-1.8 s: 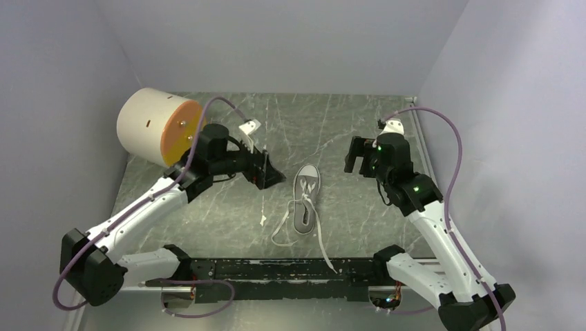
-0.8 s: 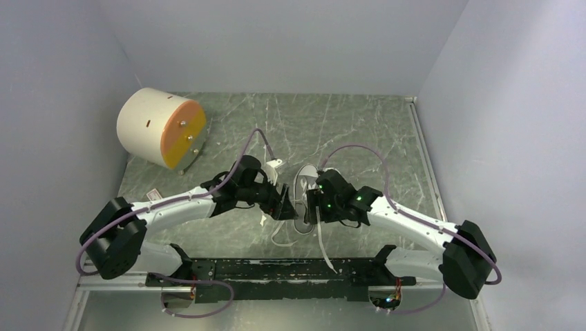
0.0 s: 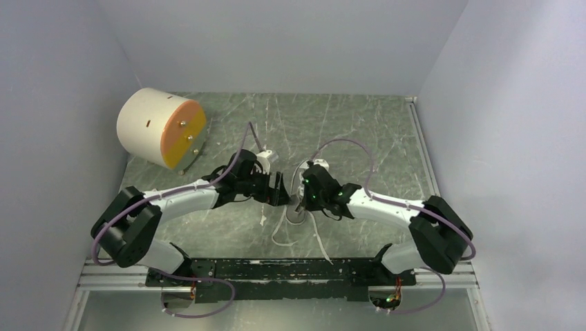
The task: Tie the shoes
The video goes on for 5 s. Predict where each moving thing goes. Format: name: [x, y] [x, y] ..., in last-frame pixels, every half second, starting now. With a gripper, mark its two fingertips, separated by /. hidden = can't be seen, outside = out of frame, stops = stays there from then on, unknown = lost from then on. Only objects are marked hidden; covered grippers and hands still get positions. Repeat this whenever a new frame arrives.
robot's left gripper: [275, 195]/[290, 200] [271, 192]/[287, 196] [264, 197]/[281, 201] [269, 201]/[284, 202] [276, 199]/[287, 201] [282, 197]/[286, 198] [285, 190]/[285, 190] [287, 184]/[288, 184] [284, 189]/[285, 189] [268, 195]/[285, 204] [270, 203]/[281, 209]
robot's right gripper: [303, 203]/[304, 203] [307, 193]/[309, 192] [301, 183]/[319, 183] [305, 206]/[315, 206] [314, 197]/[325, 197] [312, 208]/[320, 206] [322, 195]/[322, 195] [317, 187]/[317, 187] [327, 187]/[327, 187] [326, 191]/[326, 191] [324, 192]/[324, 192]

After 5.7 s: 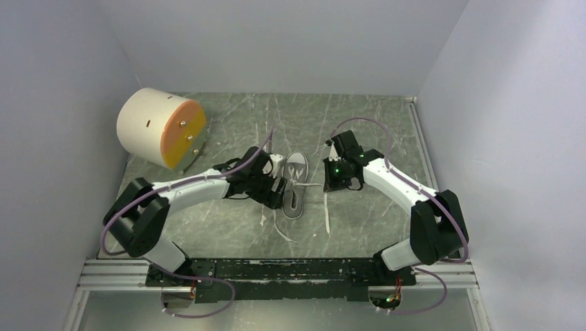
robot's left gripper: [265, 196]/[282, 205] [268, 198]/[279, 204] [277, 196]/[278, 196] [280, 189]/[280, 189] [288, 188]/[289, 189] [293, 189]/[293, 190] [292, 183]/[292, 185] [294, 187]/[294, 187] [296, 183]/[297, 183] stops
robot's right gripper: [325, 190]/[326, 190] [315, 194]/[323, 192] [310, 196]/[318, 193] [311, 193]/[318, 190] [309, 181]/[309, 181] [304, 182]/[304, 182] stops

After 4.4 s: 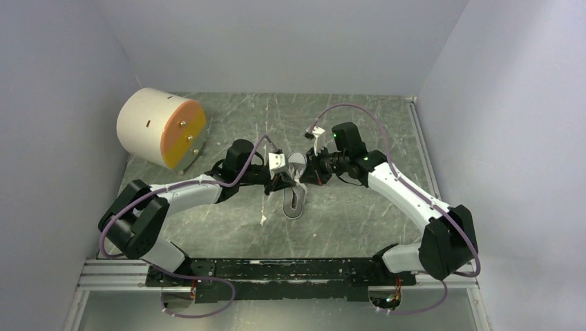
robot's right gripper: [300, 180]/[300, 180] [302, 182]/[302, 182] [298, 181]/[298, 181] [296, 182]/[296, 182] [297, 181]/[297, 181] [307, 180]/[317, 176] [299, 192]/[307, 188] [297, 186]/[297, 186] stops

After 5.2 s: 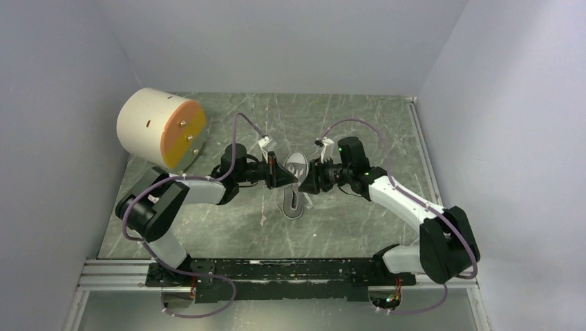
robot's right gripper: [299, 188]/[305, 185] [304, 200]/[310, 198] [305, 196]/[305, 196] [301, 201]/[312, 199] [311, 180]/[311, 180] [286, 162]/[286, 162] [284, 167]/[292, 168] [301, 183]/[313, 183] [274, 211]/[284, 201] [261, 214]/[274, 203] [262, 205]/[273, 197]

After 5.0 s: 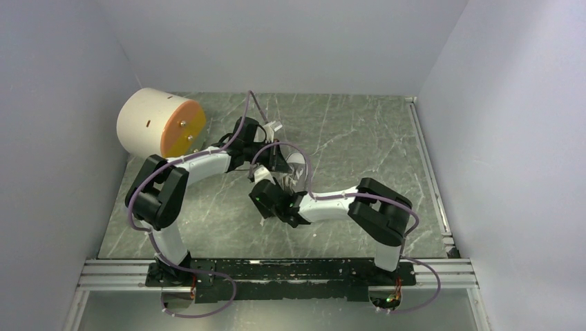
robot's right gripper: [262, 205]/[273, 197] [267, 201]/[267, 201] [275, 188]/[275, 188] [299, 172]/[299, 172] [293, 168]/[293, 168] [286, 170]/[286, 170] [289, 176]/[289, 176] [289, 179]/[289, 179] [295, 179]/[295, 179] [291, 183]/[291, 183] [290, 188]/[290, 188]

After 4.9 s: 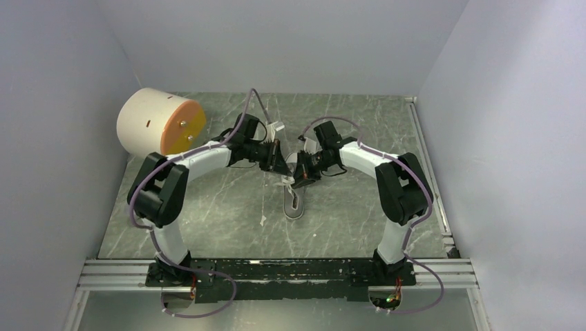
robot's left gripper: [291, 174]/[291, 174] [289, 175]/[289, 175] [289, 179]/[289, 179] [288, 180]/[289, 180] [288, 180]/[289, 180] [288, 180]/[288, 180] [281, 178]/[290, 178] [272, 172]/[282, 174] [271, 188]/[282, 193] [279, 191]/[286, 198] [284, 193]/[285, 194]
robot's right gripper: [290, 188]/[290, 188] [292, 186]/[292, 186] [293, 180]/[300, 181] [286, 192]/[293, 189] [289, 190]/[294, 188] [293, 189]/[294, 189] [304, 183]/[304, 183] [330, 194]/[330, 194] [332, 200]/[332, 200] [330, 197]/[331, 197] [333, 192]/[333, 192]

